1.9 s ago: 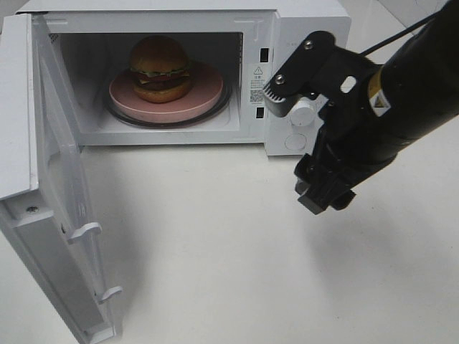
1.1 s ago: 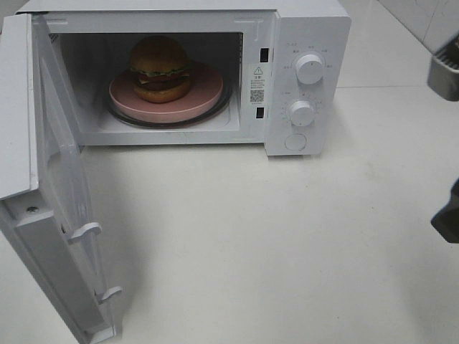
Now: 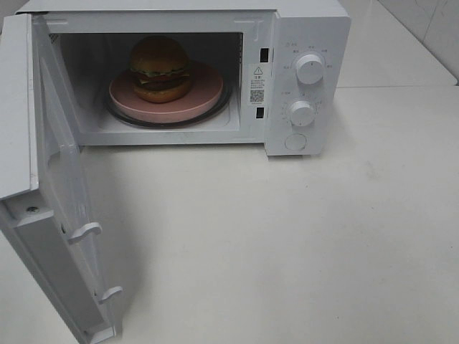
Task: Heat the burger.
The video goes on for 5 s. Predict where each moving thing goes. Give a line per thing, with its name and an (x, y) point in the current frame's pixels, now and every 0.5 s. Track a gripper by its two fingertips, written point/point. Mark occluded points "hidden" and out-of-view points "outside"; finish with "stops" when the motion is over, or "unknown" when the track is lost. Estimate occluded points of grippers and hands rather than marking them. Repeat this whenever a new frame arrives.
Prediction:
white microwave door: (49, 171) (49, 171) (49, 171) (49, 171) (49, 171) (49, 171) (49, 171) (49, 171) (49, 171) (88, 143) (128, 115)

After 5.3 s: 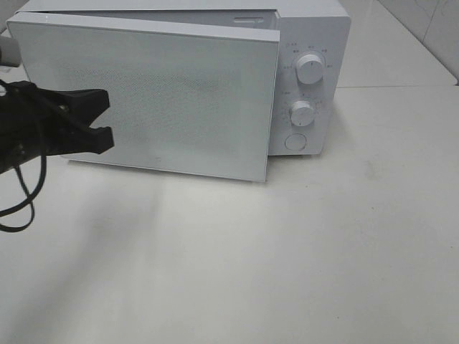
white microwave door: (152, 99) (152, 95) (152, 92) stops
left gripper: (103, 95)/(108, 100) (164, 82)/(169, 86) (194, 65)/(199, 69) (218, 50)/(224, 54) (213, 98)/(219, 102) (208, 146)/(213, 151) (178, 185)/(184, 190) (76, 186)/(81, 191) outside outside outside

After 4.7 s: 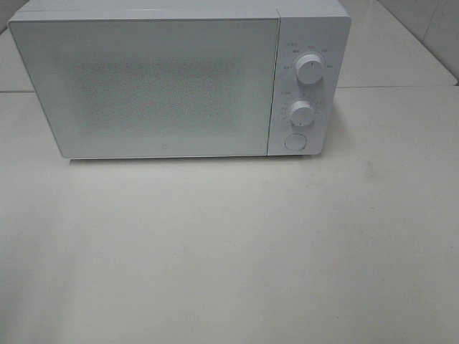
right gripper: outside outside outside outside outside outside outside outside outside (430, 55)/(455, 62) (390, 87)/(435, 94)

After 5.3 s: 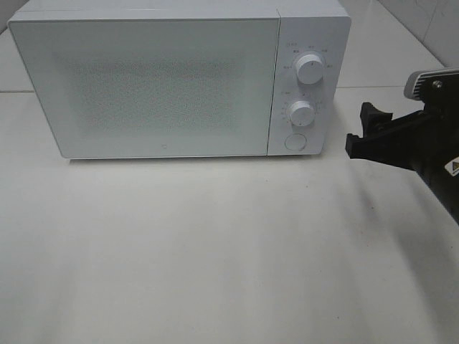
right gripper: (366, 107)/(423, 113) (327, 121)/(387, 123) (302, 123)/(362, 124) (290, 124)/(350, 125) (287, 115)/(344, 115) (285, 113)/(342, 114) (278, 115)/(334, 115) (277, 109)/(331, 109) (277, 109)/(330, 109) (276, 110)/(328, 110) (281, 111)/(322, 111)

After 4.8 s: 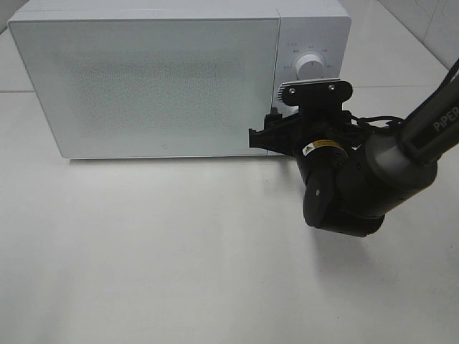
right gripper: (275, 111)/(326, 111) (287, 110)/(316, 110) (289, 110)/(315, 110) (290, 107)/(313, 117) (295, 103)/(308, 123) (303, 101)/(300, 125) (305, 101)/(298, 125) (305, 101)/(298, 125) (304, 101)/(297, 127) (300, 96)/(287, 143) (279, 94)/(292, 145)

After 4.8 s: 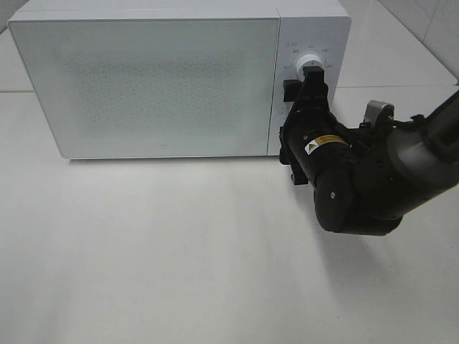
right gripper: (288, 86)/(283, 136) (260, 109)/(310, 162) (301, 167)/(330, 174) (385, 192)/(402, 199) (453, 211)/(458, 219) outside outside outside outside outside outside

